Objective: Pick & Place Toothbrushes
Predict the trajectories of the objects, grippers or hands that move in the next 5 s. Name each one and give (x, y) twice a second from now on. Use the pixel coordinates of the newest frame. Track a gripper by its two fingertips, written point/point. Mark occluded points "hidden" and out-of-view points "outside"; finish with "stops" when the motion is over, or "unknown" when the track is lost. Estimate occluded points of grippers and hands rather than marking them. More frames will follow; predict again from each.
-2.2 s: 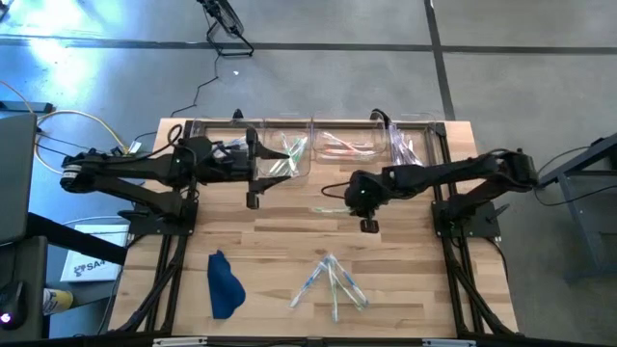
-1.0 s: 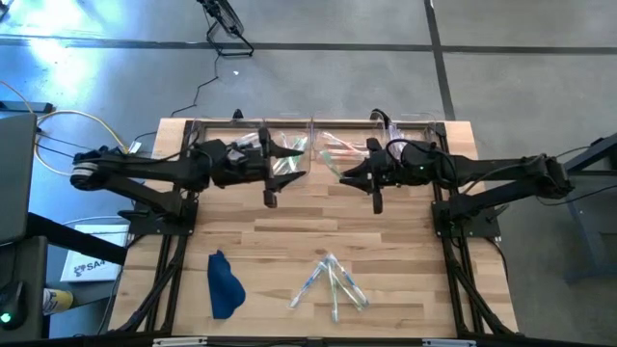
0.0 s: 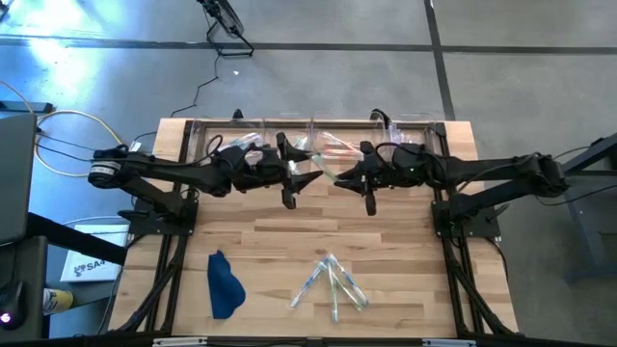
green wrapped toothbrush: (328, 171) (326, 171) (326, 171) (326, 171) (326, 171) (326, 171) (327, 171) (327, 171) (307, 154) (285, 143) (282, 148)
robot's left gripper: (321, 155)/(323, 172) (324, 158)/(326, 172) (324, 161)/(325, 163) (324, 163)/(325, 163) (325, 163)/(325, 164) (325, 164)/(325, 165) (325, 164)/(325, 164) (325, 164)/(325, 165) (309, 148)/(310, 148) (292, 129)/(292, 130) (290, 138)/(291, 138)
robot's right gripper: (335, 183)/(335, 180) (333, 182)/(333, 179) (333, 182)/(333, 179) (333, 182)/(333, 179) (333, 182)/(333, 179) (334, 182)/(334, 179) (340, 178)/(342, 166) (357, 178)/(360, 162) (363, 181)/(366, 165) (361, 186)/(364, 171) (355, 190)/(359, 175)

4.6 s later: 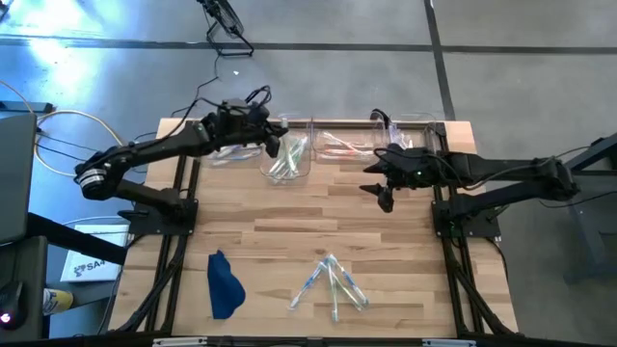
green wrapped toothbrush: (281, 142) (282, 149) (283, 152) stops
robot's left gripper: (288, 130)/(288, 130) (291, 140)/(292, 141) (292, 145)/(292, 146) (292, 145)/(293, 146) (287, 145)/(292, 149) (287, 145)/(292, 149) (298, 136)/(302, 142) (303, 145)/(306, 153) (305, 161)/(308, 170) (310, 177)/(311, 187) (308, 205)/(308, 216)
robot's right gripper: (360, 187)/(364, 172) (355, 190)/(359, 176) (354, 189)/(358, 174) (354, 189)/(358, 174) (355, 190)/(359, 175) (356, 190)/(359, 175) (356, 190)/(359, 175) (356, 190)/(359, 175) (355, 190)/(359, 175) (354, 191)/(358, 177) (356, 207)/(356, 193)

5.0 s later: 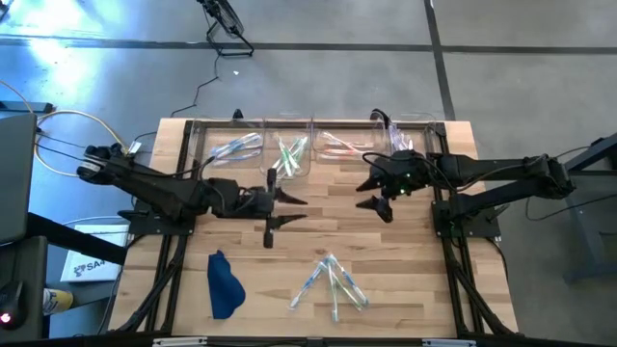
blue wrapped toothbrush: (349, 280) (349, 280) (349, 280) (349, 280) (349, 280) (349, 280) (349, 280) (349, 280) (348, 280) (350, 277) (349, 263)
robot's left gripper: (308, 203)/(308, 214) (301, 235)/(298, 246) (294, 253)/(290, 265) stops
robot's right gripper: (355, 204)/(356, 190) (355, 221)/(354, 208) (349, 246)/(350, 239) (349, 260)/(351, 257) (349, 268)/(349, 268) (357, 275)/(357, 274) (356, 280)/(358, 279) (353, 285)/(360, 280) (354, 291)/(360, 287) (359, 286)/(362, 284) (365, 280)/(366, 280)

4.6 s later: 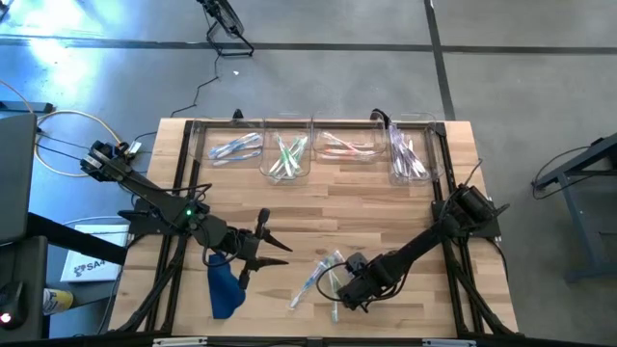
blue wrapped toothbrush: (351, 276) (348, 258) (345, 241) (342, 224) (330, 192) (321, 188) (320, 186) (319, 186) (319, 185) (319, 177) (288, 150)
robot's left gripper: (293, 252)/(289, 263) (293, 252)/(290, 263) (293, 237)/(291, 249) (295, 210)/(295, 222) (299, 183)/(300, 195) (306, 177)/(307, 189) (314, 170)/(314, 181) (326, 174)/(326, 186) (326, 178)/(326, 179) (327, 168)/(327, 169) (301, 142)/(301, 143)
robot's right gripper: (361, 284)/(362, 283) (366, 280)/(366, 280) (363, 273)/(363, 272) (353, 239)/(354, 238) (334, 205)/(335, 204) (325, 196)/(325, 195) (325, 194)/(325, 193) (324, 193)/(325, 192) (324, 193)/(325, 192) (327, 201)/(330, 185) (361, 192)/(366, 173)

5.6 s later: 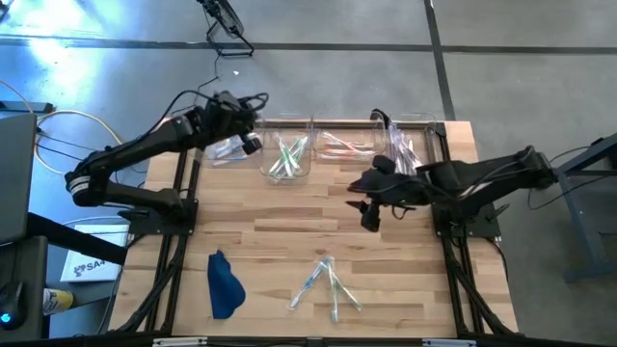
robot's left gripper: (258, 117)/(259, 117) (243, 118)/(243, 119) (241, 132)/(241, 132) (243, 136)/(244, 139) (238, 131)/(242, 138) (281, 120)/(282, 130) (313, 160)/(311, 173) (306, 229)/(299, 240) (298, 254)/(289, 264) stops
robot's right gripper: (348, 201)/(352, 186) (342, 205)/(346, 189) (342, 205)/(346, 190) (342, 205)/(346, 190) (342, 205)/(346, 190) (342, 205)/(346, 190) (341, 205)/(346, 190) (344, 226)/(347, 213) (344, 241)/(348, 229) (357, 273)/(359, 260) (335, 291)/(341, 281)

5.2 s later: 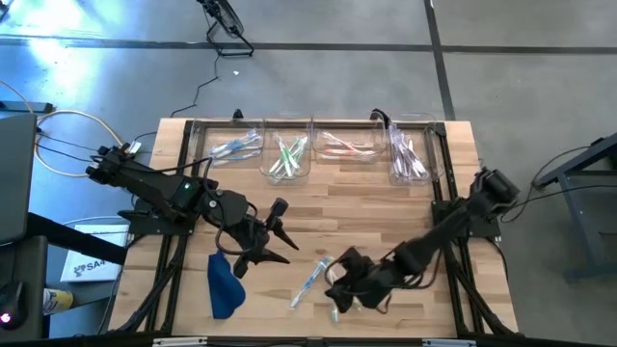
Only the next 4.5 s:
robot's right gripper: (327, 291)/(335, 283) (325, 282)/(336, 276) (327, 269)/(338, 263) (327, 272)/(336, 266) (328, 273)/(330, 271) (327, 269)/(328, 268) (330, 278)/(332, 277) (330, 286)/(335, 279) stops

